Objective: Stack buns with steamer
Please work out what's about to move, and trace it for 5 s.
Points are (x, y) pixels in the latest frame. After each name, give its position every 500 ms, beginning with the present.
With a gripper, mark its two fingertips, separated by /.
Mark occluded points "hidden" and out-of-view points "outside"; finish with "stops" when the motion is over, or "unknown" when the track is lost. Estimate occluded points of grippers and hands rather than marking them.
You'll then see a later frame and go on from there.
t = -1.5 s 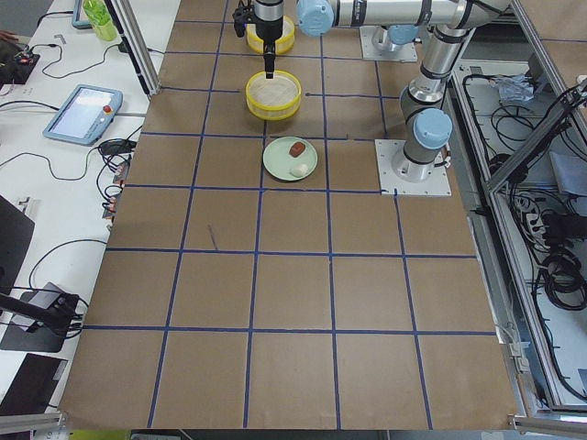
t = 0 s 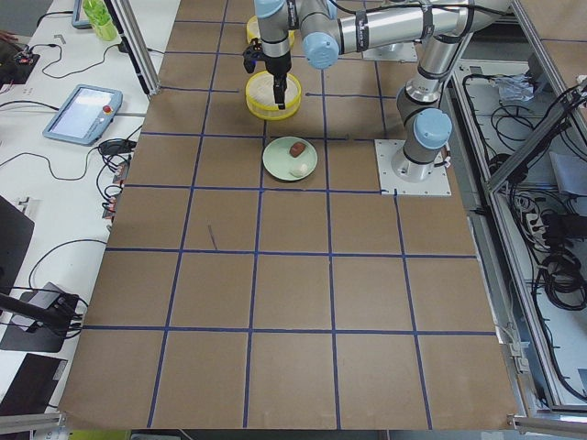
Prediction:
white bun: (299, 170) (299, 170) (299, 170) (298, 168) (297, 167) (290, 138) (280, 96) (276, 90) (274, 95) hidden hidden
yellow steamer tray: (271, 34) (271, 34) (271, 34) (271, 23) (272, 11) (272, 7) (272, 7) (270, 15) (266, 26) (267, 47) (268, 70)
left gripper: outside outside (272, 21)/(272, 16) outside outside outside outside outside (269, 12)/(269, 8) (270, 31)/(270, 27) (272, 54)/(272, 50)
right gripper: (282, 109)/(281, 104) (287, 139)/(286, 133) (293, 170)/(291, 163) (293, 171)/(292, 164) (293, 167)/(292, 160) (288, 137)/(287, 131) (278, 94)/(279, 88) (274, 87)/(275, 82) (272, 92)/(273, 86) (278, 119)/(279, 113) (286, 150)/(286, 143)

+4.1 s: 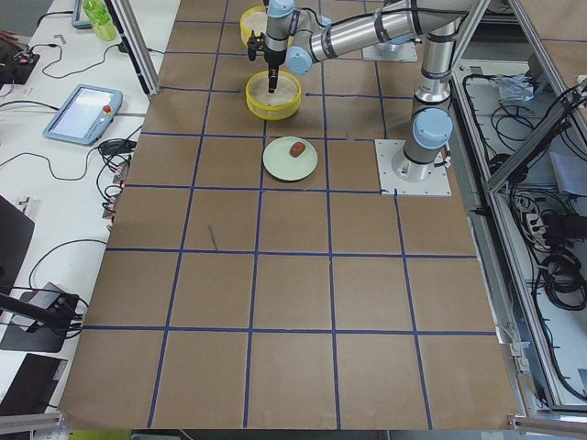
brown bun: (297, 148) (297, 148) (297, 148) (297, 148) (297, 148) (294, 147) (286, 132) (274, 106) (262, 81) (259, 78) (257, 80)
yellow steamer tray: (265, 27) (267, 50) (268, 73) (270, 79) stops
left gripper: (269, 12)/(269, 8) (270, 35)/(270, 31) (272, 58)/(272, 53) (273, 63)/(273, 58) (274, 65)/(274, 59) (271, 50)/(271, 45) outside outside outside outside outside
right gripper: (271, 93)/(272, 87) (279, 124)/(280, 117) (287, 155)/(287, 148) (290, 159)/(290, 151) (292, 157)/(292, 150) (290, 151)/(291, 145) (286, 131)/(287, 126) (282, 101)/(282, 95) (277, 70)/(277, 65) stops

